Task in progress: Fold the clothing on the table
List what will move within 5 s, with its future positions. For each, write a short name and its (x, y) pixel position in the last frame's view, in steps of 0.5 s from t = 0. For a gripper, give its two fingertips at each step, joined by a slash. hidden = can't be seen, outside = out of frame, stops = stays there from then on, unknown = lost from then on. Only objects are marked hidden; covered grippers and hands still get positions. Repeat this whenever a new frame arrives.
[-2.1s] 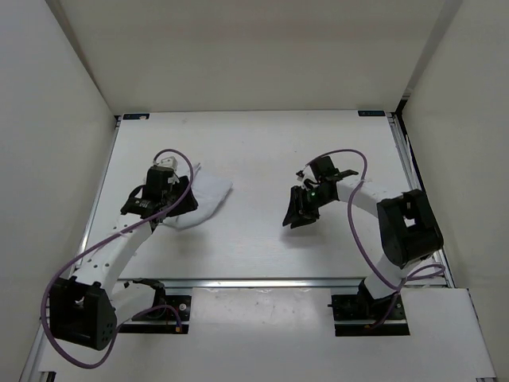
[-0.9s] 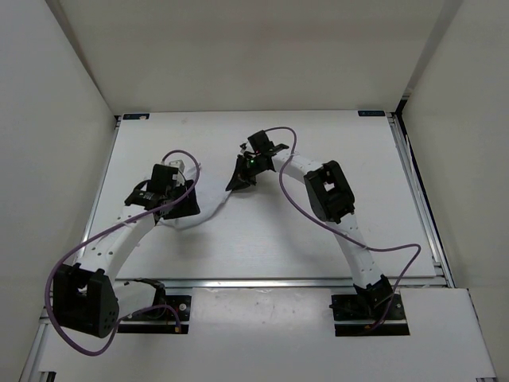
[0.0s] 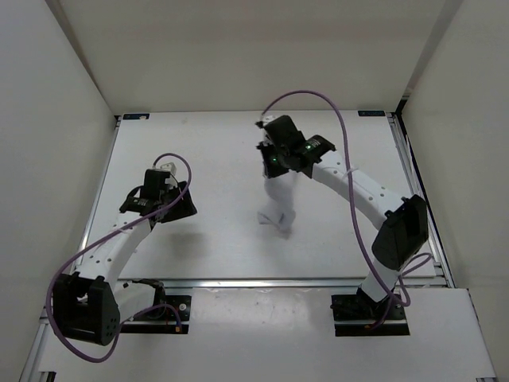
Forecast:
white cloth: (278, 201) (224, 231) (249, 245) (252, 245) (251, 244) (251, 245) (251, 245) (251, 246) (250, 243) (251, 237) (256, 229)
robot's left gripper: (179, 215)/(195, 210) (175, 219)/(191, 214) (188, 216)/(201, 212) (224, 221)/(237, 219) (222, 234)/(234, 226) (228, 237)/(239, 228) (232, 249)/(240, 242) (245, 240)/(245, 240) (233, 203)/(235, 201) (227, 166)/(232, 161) (240, 184)/(248, 185)
robot's right gripper: (267, 171)/(267, 171) (258, 205)/(258, 205) (314, 230)/(314, 230) (312, 217)/(312, 217) (311, 218)/(311, 218) (313, 220)/(313, 220) (314, 222)/(314, 222) (313, 231)/(313, 231) (311, 234)/(311, 234) (312, 234)/(312, 234) (315, 214)/(315, 214)

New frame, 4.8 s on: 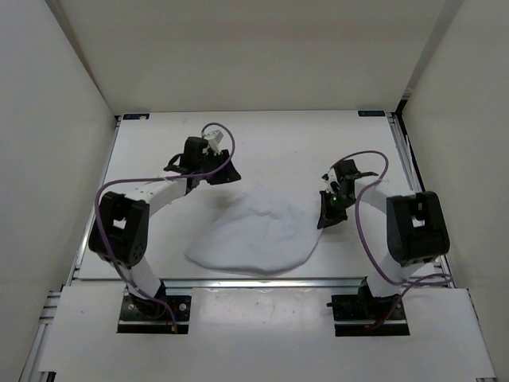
white cloth: (256, 233) (255, 224) (254, 221) (254, 221) (255, 221) (255, 222) (257, 221) (260, 177) (262, 148) (264, 189) (266, 197)
robot's left gripper: (232, 179)/(240, 177) (237, 181)/(246, 181) (206, 187)/(216, 186) (212, 188)/(221, 187) (225, 181)/(232, 180) (232, 185)/(232, 185) (231, 187)/(231, 187) (230, 129)/(230, 129) (221, 129)/(221, 129) (223, 135)/(223, 135) (224, 157)/(224, 157)
robot's right gripper: (319, 227)/(319, 227) (305, 194)/(305, 194) (301, 178)/(307, 180) (305, 193)/(311, 195) (312, 188)/(318, 191) (299, 184)/(304, 187) (299, 192)/(299, 192) (310, 127)/(310, 127) (315, 140)/(315, 140) (321, 140)/(321, 140) (309, 153)/(309, 153)

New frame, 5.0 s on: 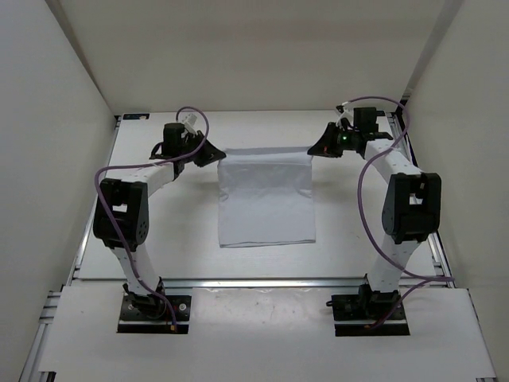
white cloth: (266, 197) (266, 214) (266, 227) (265, 228) (265, 230) (265, 230) (265, 230) (265, 230) (266, 230) (267, 207) (268, 205)
robot's left gripper: (224, 155)/(224, 155) (225, 180)/(225, 180) (223, 216)/(223, 216) (214, 224)/(223, 221) (213, 228)/(222, 224) (219, 211)/(227, 210) (222, 216)/(228, 215) (228, 219)/(228, 219) (229, 217)/(229, 217) (228, 160)/(228, 160) (230, 165)/(230, 165)
robot's right gripper: (310, 152)/(310, 152) (311, 175)/(311, 175) (308, 220)/(308, 220) (311, 228)/(313, 229) (310, 225)/(313, 226) (309, 223)/(312, 225) (309, 222)/(312, 223) (309, 222)/(311, 223) (308, 224)/(308, 224) (310, 168)/(310, 168) (306, 153)/(306, 153)

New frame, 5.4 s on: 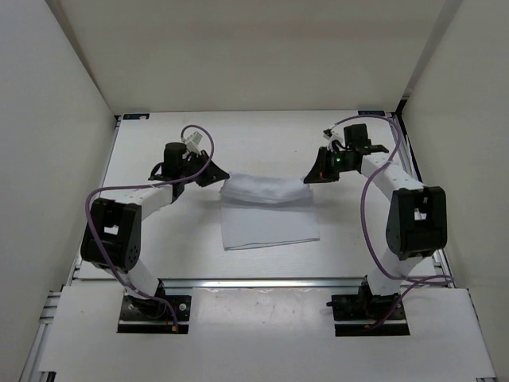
white cloth: (269, 211) (270, 223) (270, 226) (270, 228) (270, 228) (271, 223) (274, 217) (274, 217) (269, 220) (282, 214) (288, 208)
robot's left gripper: (229, 175)/(229, 175) (232, 208)/(232, 208) (222, 233)/(228, 231) (229, 213)/(231, 212) (235, 209)/(236, 209) (231, 201)/(231, 201) (227, 192)/(232, 189) (214, 227)/(221, 225) (220, 227)/(226, 225) (242, 226)/(248, 225) (245, 228)/(251, 227)
robot's right gripper: (305, 181)/(305, 181) (311, 202)/(311, 202) (311, 219)/(317, 221) (302, 206)/(302, 206) (293, 212)/(293, 212) (304, 198)/(306, 199) (313, 182)/(321, 184) (317, 204)/(324, 207) (304, 214)/(305, 215) (325, 212)/(325, 212) (318, 192)/(318, 192)

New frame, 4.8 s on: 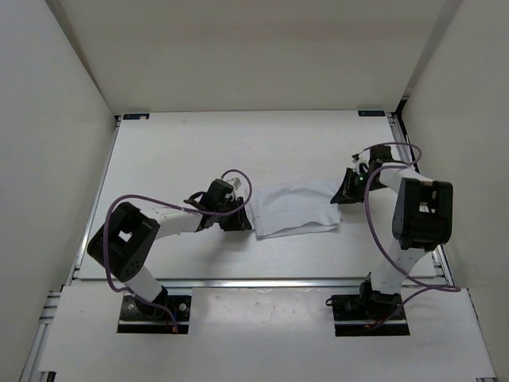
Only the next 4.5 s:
white cloth: (293, 208) (278, 206) (267, 207) (261, 210) (258, 212) (258, 212) (258, 211) (256, 210) stops
robot's left gripper: (245, 228)/(251, 228) (246, 226)/(251, 225) (244, 224)/(250, 223) (239, 222)/(245, 221) (214, 199)/(220, 197) (245, 197)/(245, 197) (237, 201)/(237, 201) (229, 200)/(229, 200) stops
robot's right gripper: (332, 202)/(332, 202) (287, 187)/(287, 187) (255, 198)/(255, 198) (242, 207)/(246, 209) (262, 178)/(262, 178) (256, 205)/(256, 205) (270, 213)/(270, 213) (268, 207)/(268, 207) (246, 222)/(246, 222) (246, 243)/(246, 243)

